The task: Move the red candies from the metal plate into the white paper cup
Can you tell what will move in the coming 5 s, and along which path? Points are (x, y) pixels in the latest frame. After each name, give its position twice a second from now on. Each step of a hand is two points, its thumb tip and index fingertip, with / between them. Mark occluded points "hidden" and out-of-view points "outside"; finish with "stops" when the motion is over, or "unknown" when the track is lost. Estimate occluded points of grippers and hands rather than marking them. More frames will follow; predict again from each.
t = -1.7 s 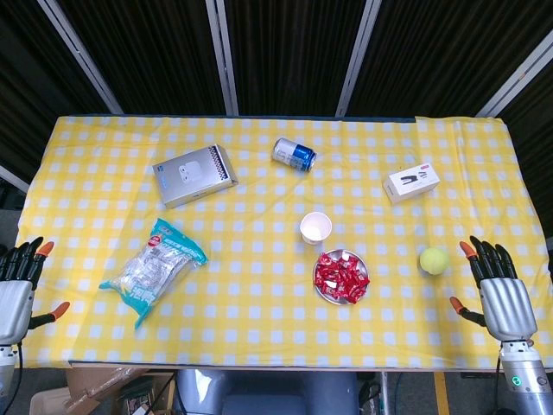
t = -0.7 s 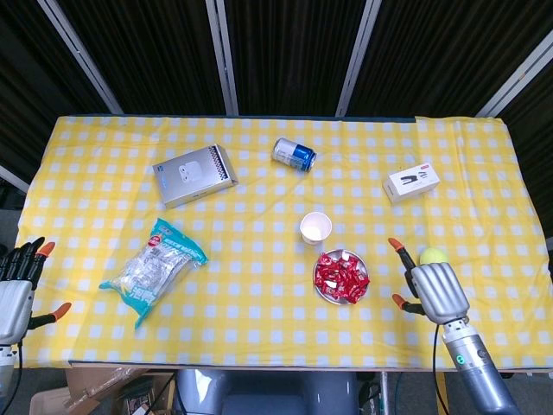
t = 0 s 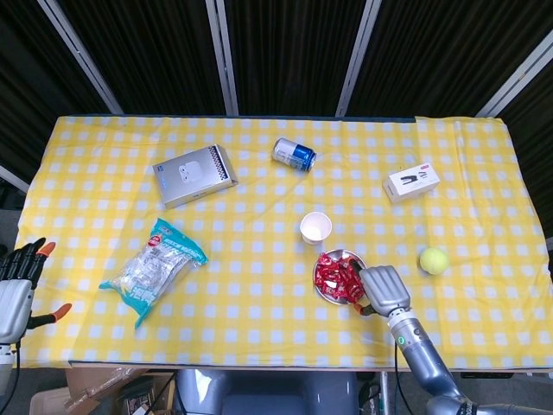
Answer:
red wrapped candy: (342, 282) (342, 282) (341, 282) (332, 280) (326, 260) (320, 238) (319, 220) (311, 227) (308, 231) stops
right hand: (354, 303)/(346, 262) (352, 300)/(343, 259) (346, 296)/(340, 267) (335, 287)/(331, 269) (327, 265)/(325, 252) (319, 241)/(320, 233) (319, 222)/(319, 216) (322, 220)/(317, 209) (325, 243)/(320, 217) (338, 285)/(330, 248) (346, 307)/(338, 269)

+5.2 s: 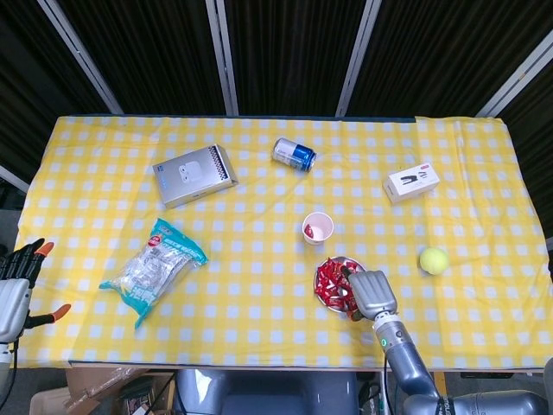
red wrapped candy: (349, 294) (349, 293) (346, 288) (342, 280) hidden hidden hidden hidden (315, 230) stops
right hand: (347, 311)/(340, 273) (348, 308)/(344, 273) (344, 297)/(341, 277) (337, 282)/(335, 274) (336, 268)/(335, 265) (336, 262)/(335, 257) (323, 238)/(322, 235) (314, 226)/(314, 222) (315, 232)/(312, 213) (315, 240)/(312, 214) (341, 297)/(333, 259)

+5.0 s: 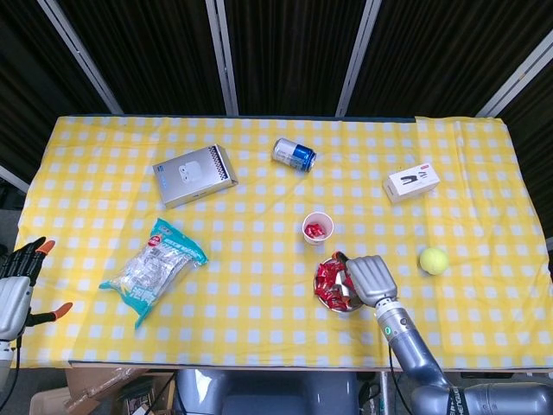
red wrapped candy: (324, 279) (324, 279) (322, 281) (321, 281) (323, 266) (321, 242) (316, 231) stops
right hand: (341, 297)/(333, 259) (332, 300)/(323, 263) (327, 295)/(319, 269) (325, 287)/(321, 273) (327, 271)/(324, 259) (324, 247)/(321, 236) (317, 235)/(314, 220) (319, 239)/(315, 219) (329, 264)/(323, 241) (341, 289)/(335, 262) (344, 289)/(338, 266)

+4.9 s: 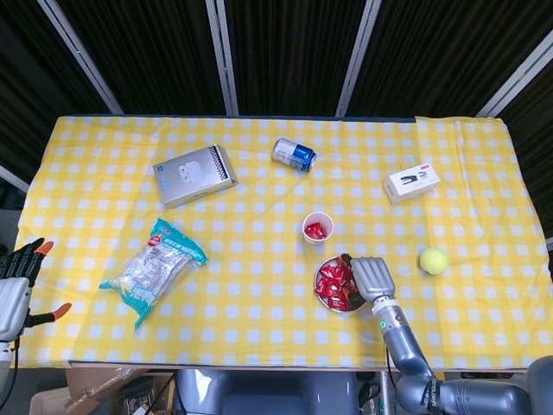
red wrapped candy: (338, 272) (335, 276) (336, 260) (334, 236) (325, 228) (325, 228) (324, 228) (321, 229) stops
right hand: (345, 290)/(340, 265) (339, 285)/(334, 270) (342, 266)/(336, 255) (336, 245)/(334, 231) (327, 237)/(326, 223) (329, 236)/(324, 220) (329, 232)/(322, 213) (328, 225)/(320, 205) (327, 222)/(321, 201) (333, 234)/(325, 212) (347, 279)/(339, 252)

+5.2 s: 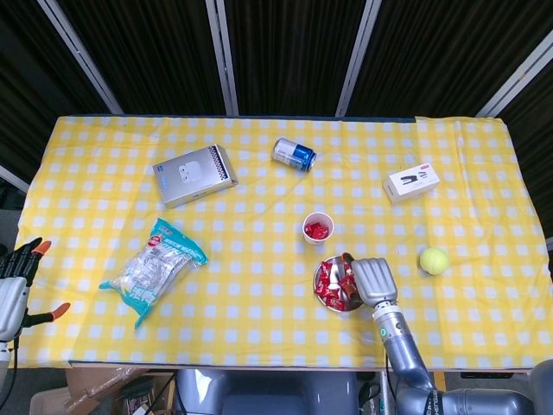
right hand: (348, 288)/(344, 262) (349, 286)/(346, 267) (351, 284)/(348, 269) (348, 283)/(345, 271) (347, 282)/(345, 274) (345, 273)/(343, 267) (338, 253)/(336, 247) (324, 232)/(322, 225) (320, 228)/(318, 217) (323, 241)/(318, 215) (339, 272)/(333, 241)

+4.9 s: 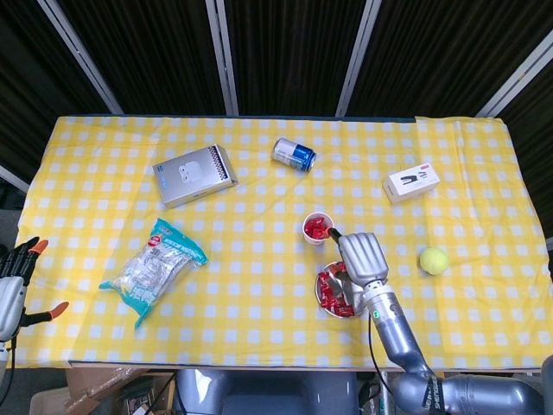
right hand: (332, 267)/(325, 234) (358, 287)/(355, 260) (355, 289)/(353, 264) (356, 287)/(356, 268) (358, 283)/(358, 273) (353, 274)/(353, 268) (339, 247)/(339, 241) (321, 236)/(321, 229) (316, 235)/(313, 216) (322, 248)/(317, 226) (337, 281)/(333, 255)

